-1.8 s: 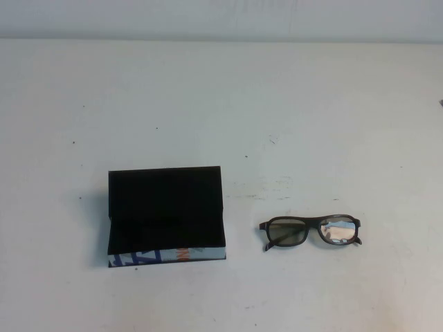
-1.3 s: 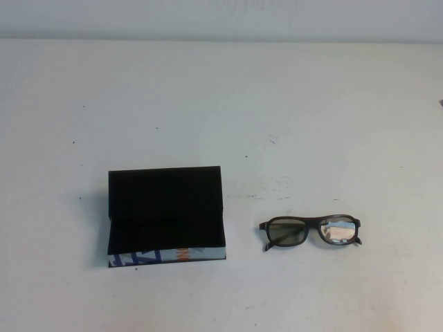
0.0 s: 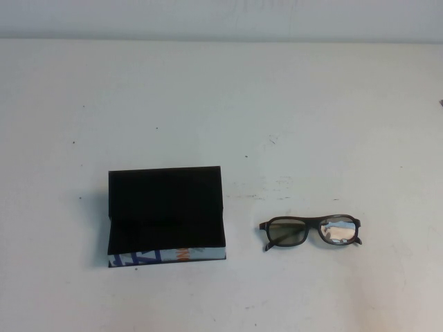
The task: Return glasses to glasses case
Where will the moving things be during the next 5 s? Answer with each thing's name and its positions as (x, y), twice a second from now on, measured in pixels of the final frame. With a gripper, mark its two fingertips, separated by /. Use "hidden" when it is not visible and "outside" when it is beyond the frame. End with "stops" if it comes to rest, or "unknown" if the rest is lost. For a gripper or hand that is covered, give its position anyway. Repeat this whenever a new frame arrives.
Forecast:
black-framed glasses: (311, 231) (311, 231) (311, 231) (311, 231) (311, 231) (311, 231) (312, 233) (312, 234) (316, 236) (310, 235) (256, 223)
robot's right gripper: outside outside (435, 250)/(435, 250) (340, 231)/(341, 230) (333, 231)/(332, 209) (319, 231)/(315, 209) (313, 234)/(309, 213) (315, 241)/(311, 221) (317, 242)/(314, 228) (318, 243)/(318, 238) (256, 226)/(256, 221)

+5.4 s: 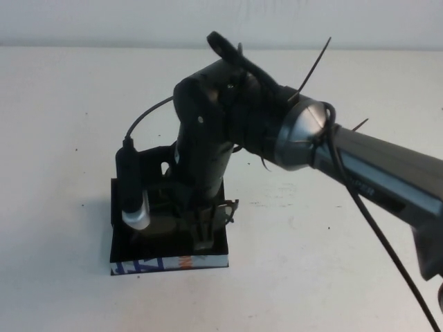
black-framed glasses: (182, 216) (177, 224) (171, 230) (167, 231) (171, 234) (173, 238) stops
robot's right gripper: (182, 221)/(181, 216) (172, 234)/(171, 228) (172, 236)/(171, 231) (165, 236)/(164, 231) (174, 243)/(174, 238) (174, 245)/(174, 239) (175, 251)/(175, 239) (176, 247)/(176, 242) (176, 247)/(176, 242) (175, 247)/(175, 242) (173, 250)/(172, 245)

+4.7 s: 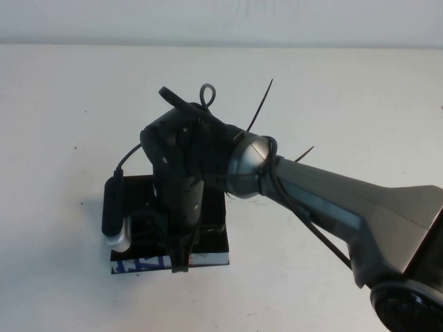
robot's left gripper: outside outside outside outside outside outside outside outside (56, 271)/(56, 271) (159, 272)/(159, 272) (182, 270)/(182, 270)
robot's right gripper: (175, 248)/(175, 242) (172, 250)/(172, 245) (175, 253)/(174, 238) (171, 236)/(171, 218) (190, 193)/(193, 187) (258, 199)/(258, 199) (237, 181)/(237, 181) (218, 185)/(218, 185) (235, 174)/(236, 174) (224, 159)/(224, 159) (201, 158)/(201, 158)

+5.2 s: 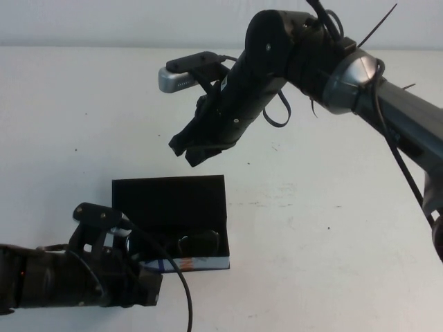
black glasses case: (170, 225) (170, 226) (171, 228) (170, 227) (166, 223) (162, 220) (165, 219) (176, 224) (173, 231) (169, 239) (167, 243)
robot's left gripper: (182, 274)/(182, 274) (182, 271)/(182, 272) (181, 271)/(181, 271) (180, 271)/(180, 271) (178, 271)/(178, 271) (178, 272)/(178, 272) (177, 271)/(177, 271) (176, 271)/(176, 271) (176, 271)/(176, 271) (176, 271)/(176, 271) (174, 279)/(174, 279)
robot's right gripper: (191, 156)/(192, 156) (172, 160)/(172, 160) (170, 163)/(170, 163) (175, 170)/(176, 170) (169, 169)/(169, 169) (159, 172)/(159, 172) (165, 170)/(165, 170) (181, 183)/(181, 183) (163, 185)/(163, 185) (157, 212)/(157, 212) (172, 251)/(172, 251)

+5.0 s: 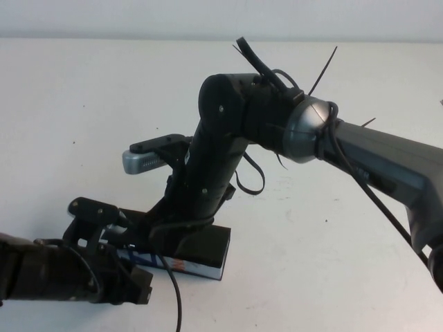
robot's left gripper: (174, 279)/(174, 279) (171, 288)/(171, 288) (161, 261)/(161, 261) (44, 184)/(44, 184) (8, 265)/(8, 265) (2, 270)/(2, 270) outside outside outside (16, 303)/(16, 303) (14, 309)/(14, 309)
robot's right gripper: (172, 251)/(172, 251) (179, 253)/(179, 253) (182, 234)/(182, 234) (200, 153)/(200, 152) (283, 192)/(283, 192) (330, 230)/(330, 230) (335, 262)/(335, 262) outside outside outside outside

